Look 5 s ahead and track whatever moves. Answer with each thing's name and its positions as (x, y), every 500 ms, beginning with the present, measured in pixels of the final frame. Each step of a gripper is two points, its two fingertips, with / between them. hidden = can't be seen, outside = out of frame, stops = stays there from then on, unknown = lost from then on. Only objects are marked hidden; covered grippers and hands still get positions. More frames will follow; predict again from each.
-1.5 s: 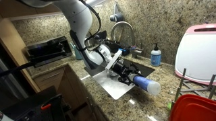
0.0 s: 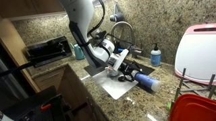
bottle with blue label: (146, 81) (145, 80) (143, 80) (143, 80) (138, 78) (131, 79) (127, 80) (127, 83) (126, 87) stops
gripper: (144, 75)/(140, 82) (141, 74)/(137, 81) (141, 74)/(136, 81) (141, 74)/(136, 81) (136, 73)/(132, 80) (128, 74)/(124, 81) (123, 72)/(119, 79) (125, 70)/(121, 77) stops

